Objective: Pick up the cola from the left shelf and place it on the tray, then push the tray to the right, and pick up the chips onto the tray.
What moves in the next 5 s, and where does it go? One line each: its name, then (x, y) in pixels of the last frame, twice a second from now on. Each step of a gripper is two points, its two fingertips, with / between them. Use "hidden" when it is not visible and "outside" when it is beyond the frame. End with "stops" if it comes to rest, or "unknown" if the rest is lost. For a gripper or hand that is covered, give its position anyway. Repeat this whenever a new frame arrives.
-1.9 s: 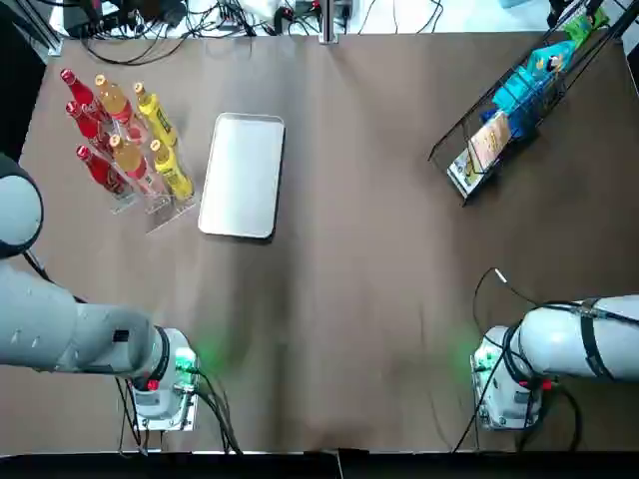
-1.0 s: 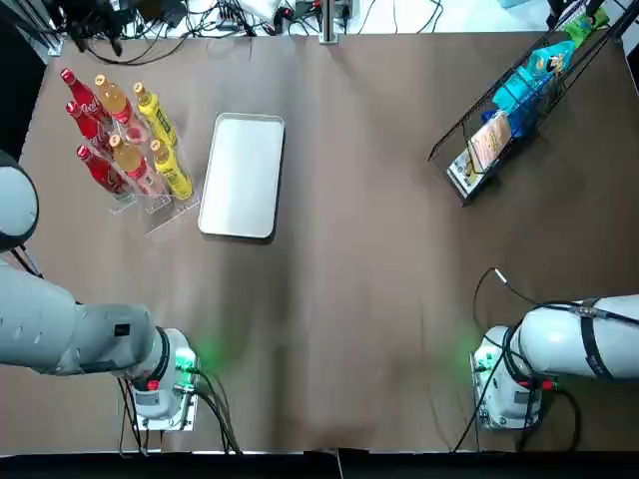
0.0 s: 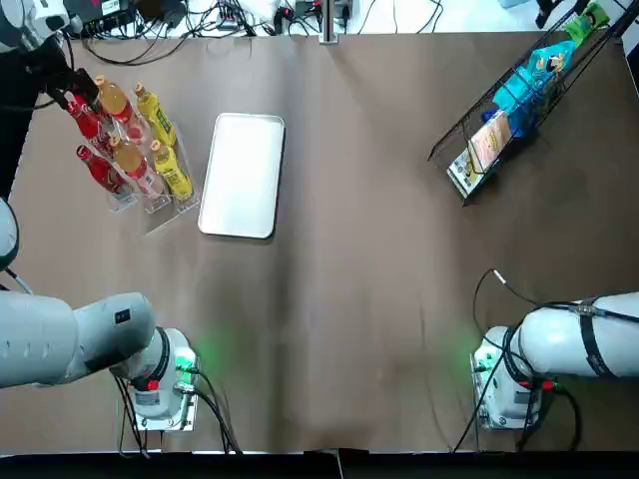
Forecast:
red cola bottle: (91, 130) (91, 130) (91, 130) (91, 130) (90, 129) (80, 122) (88, 92) (114, 82) (162, 94) (203, 113) (223, 137)
turquoise chip bag: (550, 63) (550, 63) (550, 63) (550, 63) (550, 63) (550, 63) (550, 63) (551, 62) (552, 62) (556, 58) (565, 42)
left gripper: (66, 108)/(94, 102) (67, 111)/(89, 103) (67, 113)/(85, 104) (68, 116)/(81, 105) (67, 114)/(78, 104) (52, 100)/(64, 92) (55, 64)/(67, 57) (82, 52)/(95, 46) (139, 69)/(151, 62) (186, 92)/(198, 86) (209, 118)/(222, 113)
right gripper: (539, 27)/(577, 14) (536, 37)/(568, 26) (533, 48)/(559, 38) (529, 61)/(549, 54) (530, 69)/(549, 68) (531, 66)/(547, 66) (532, 67)/(546, 68) (534, 66)/(545, 67) (538, 63)/(546, 64) (544, 58)/(549, 58) (554, 41)/(558, 41)

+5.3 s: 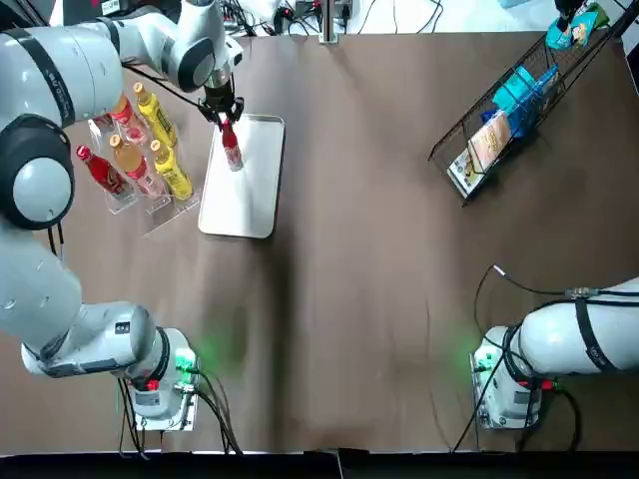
red cola bottle: (231, 146) (233, 145) (235, 147) (235, 147) (235, 147) (235, 147) (235, 147) (235, 147) (235, 147) (239, 147) (259, 149)
white rectangular tray: (242, 176) (242, 176) (242, 176) (242, 176) (242, 176) (242, 176) (242, 176) (242, 176) (242, 176) (246, 176) (264, 178)
turquoise chip bag: (570, 32) (571, 28) (571, 23) (559, 30) (526, 34) (492, 50) (455, 77) (433, 91) (425, 100) (424, 103) (420, 105)
left gripper: (219, 127)/(233, 123) (221, 127)/(235, 123) (219, 127)/(241, 126) (200, 101)/(231, 99) (184, 109)/(213, 110) (200, 145)/(220, 145) (202, 157)/(219, 156) (206, 162)/(217, 161) (209, 164)/(215, 163) (213, 164)/(217, 163) (231, 166)/(235, 165)
right gripper: (560, 30)/(564, 30) (559, 26)/(563, 26) (559, 20)/(563, 20) (541, 22)/(545, 22) (515, 22)/(519, 23) (478, 37)/(482, 38) (446, 58)/(450, 59) (425, 72)/(429, 73) (417, 82)/(421, 83) (415, 85)/(419, 86) (411, 88)/(415, 89)

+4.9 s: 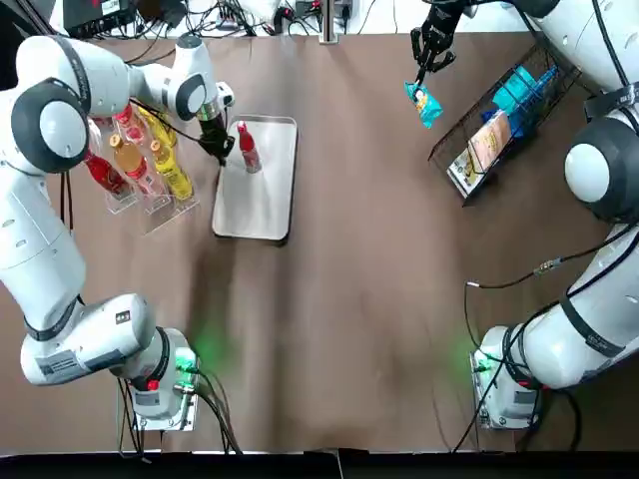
red cola bottle: (249, 149) (287, 150) (320, 156) (340, 163) (345, 164) stops
white rectangular tray: (255, 178) (291, 179) (324, 185) (344, 191) (350, 192) stops
turquoise chip bag: (424, 103) (406, 112) (390, 123) (381, 134) (378, 150) (378, 168) (377, 175) stops
left gripper: (222, 166)/(226, 165) (256, 169)/(260, 168) (286, 175)/(290, 174) (306, 181)/(310, 180) (304, 173)/(314, 171) (281, 145)/(304, 141) (239, 110)/(266, 109) (196, 76)/(227, 80) (160, 54)/(195, 56) (127, 38)/(165, 36) (110, 30)/(147, 25)
right gripper: (415, 86)/(419, 87) (399, 95)/(403, 96) (384, 106)/(388, 107) (376, 118)/(380, 119) (373, 135)/(377, 136) (373, 154)/(377, 155) (373, 156)/(378, 158) (373, 148)/(379, 153) (390, 108)/(397, 114) (415, 60)/(422, 65) (454, 26)/(463, 29)

